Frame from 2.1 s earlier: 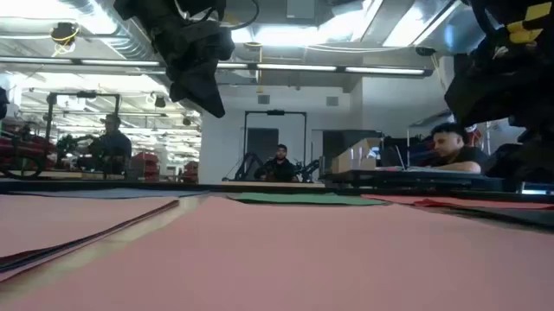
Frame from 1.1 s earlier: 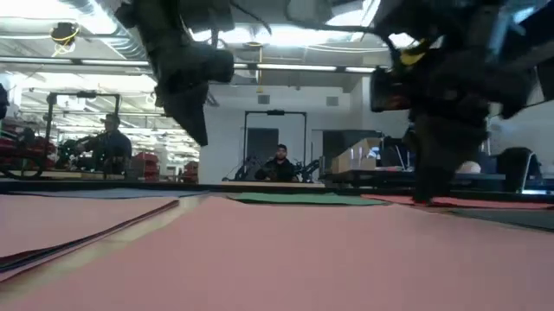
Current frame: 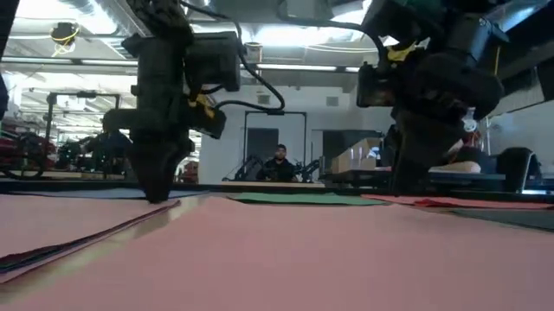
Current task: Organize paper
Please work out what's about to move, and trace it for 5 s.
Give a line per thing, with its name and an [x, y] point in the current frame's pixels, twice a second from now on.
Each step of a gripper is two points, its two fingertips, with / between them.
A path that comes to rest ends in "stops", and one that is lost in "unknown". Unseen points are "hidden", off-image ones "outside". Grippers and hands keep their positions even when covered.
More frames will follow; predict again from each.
pink paper sheet: [59, 219] [54, 217] [50, 216] stops
left gripper: [154, 203]/[161, 200] [145, 202]/[151, 200] [148, 199]/[154, 197] [151, 200]/[157, 198] [154, 203]/[160, 200] [148, 203]/[155, 201] [152, 191]/[159, 189] [149, 186]/[156, 185] [137, 194]/[145, 191] [127, 203]/[138, 198] [126, 200]/[132, 197]

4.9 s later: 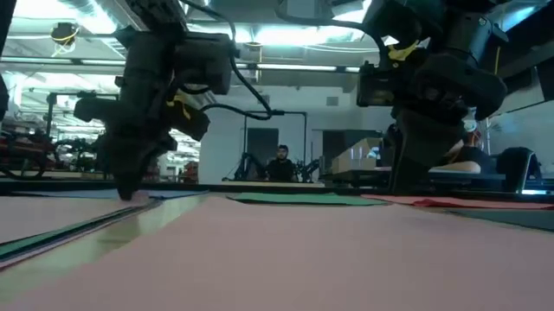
pink paper sheet: [46, 214] [48, 214] [71, 217] [105, 225] [125, 222] [134, 224] [143, 226] [191, 232] [272, 229] [309, 230] [320, 236]
left gripper: [125, 200]/[131, 198] [132, 197]/[137, 194] [159, 173]/[163, 171] [185, 129]/[190, 126] [211, 110]/[213, 107] [217, 109]/[207, 104] [222, 107]/[202, 101] [224, 109]/[198, 101] [229, 112]/[194, 102] [229, 116]/[192, 105] [224, 116]/[190, 105]
right gripper: [394, 197]/[399, 195] [394, 197]/[399, 195] [405, 145]/[403, 131] [371, 103]/[384, 90] [303, 78]/[364, 112] [277, 99]/[316, 117] [251, 119]/[267, 123] [284, 131]/[290, 129] [358, 120]/[364, 117] [386, 125]/[392, 122] [372, 129]/[378, 128]

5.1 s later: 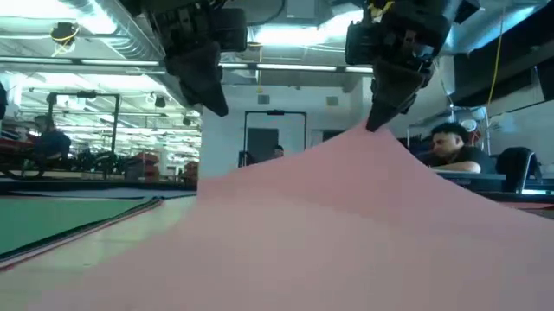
pink paper sheet: [322, 237] [325, 239] [327, 239] [334, 240] [335, 240] [333, 239] [335, 239] [336, 239] [337, 240] [328, 247] [315, 257]
left gripper: [223, 116]/[190, 105] [221, 118]/[189, 105] [216, 121]/[185, 107] [214, 122]/[184, 108] [203, 126]/[189, 104] [190, 130]/[195, 100] [179, 150]/[197, 108] [177, 155]/[197, 111] [176, 155]/[197, 111] [172, 156]/[195, 111] [168, 156]/[192, 111]
right gripper: [370, 130]/[375, 129] [373, 130]/[378, 128] [374, 129]/[379, 127] [377, 132]/[384, 129] [377, 129]/[387, 129] [376, 125]/[390, 127] [376, 118]/[393, 125] [376, 115]/[394, 124] [376, 107]/[394, 124] [389, 109]/[400, 117] [405, 114]/[409, 107]

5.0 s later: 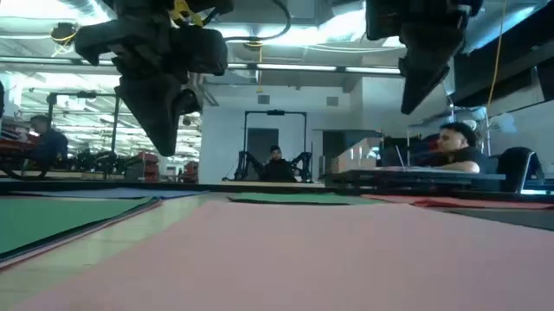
left gripper: [168, 156]/[192, 111] [164, 174]/[186, 142] [163, 210]/[171, 204] [157, 215]/[164, 208] [164, 213]/[172, 207] [167, 211]/[174, 206] [171, 212]/[178, 206] [173, 219]/[181, 213] [176, 219]/[184, 213] stops
right gripper: [405, 114]/[409, 107] [448, 161]/[453, 155] [491, 219]/[497, 214] [514, 225]/[520, 219] [509, 224]/[515, 220] [505, 225]/[511, 221] [499, 225]/[505, 221] [493, 225]/[500, 222] stops

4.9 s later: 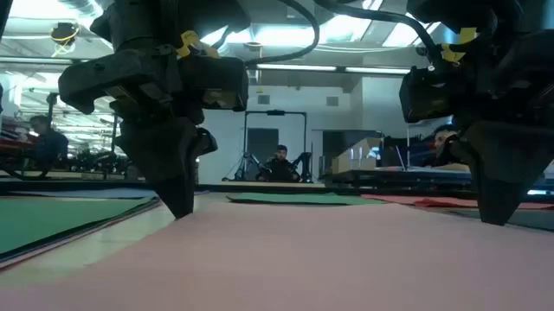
left gripper: [181, 219]/[189, 213] [177, 218]/[184, 213] [173, 217]/[180, 212] [169, 216]/[176, 211] [131, 180]/[137, 177] [146, 175]/[152, 173] [147, 183]/[154, 180] [146, 188]/[154, 186] [141, 191]/[150, 190] [140, 197]/[149, 197] [136, 200]/[145, 200]
right gripper: [492, 225]/[499, 222] [495, 221]/[502, 217] [499, 216]/[505, 212] [502, 211]/[508, 206] [494, 207]/[500, 204] [493, 207]/[499, 204] [492, 207]/[498, 204] [491, 207]/[497, 204] stops

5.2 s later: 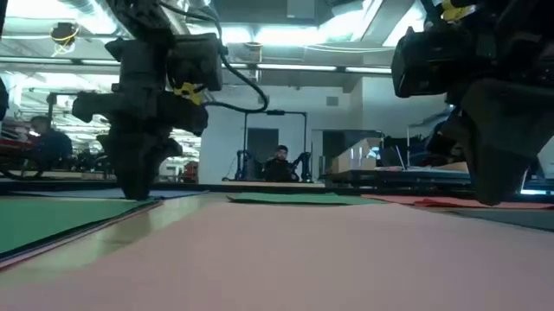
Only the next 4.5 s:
left gripper: [133, 200]/[142, 200] [140, 201]/[146, 200] [140, 199]/[147, 198] [138, 195]/[147, 196] [136, 196]/[153, 197] [134, 196]/[151, 197] [127, 196]/[137, 198] [132, 191]/[137, 192] [139, 180]/[145, 179] [134, 182]/[143, 183]

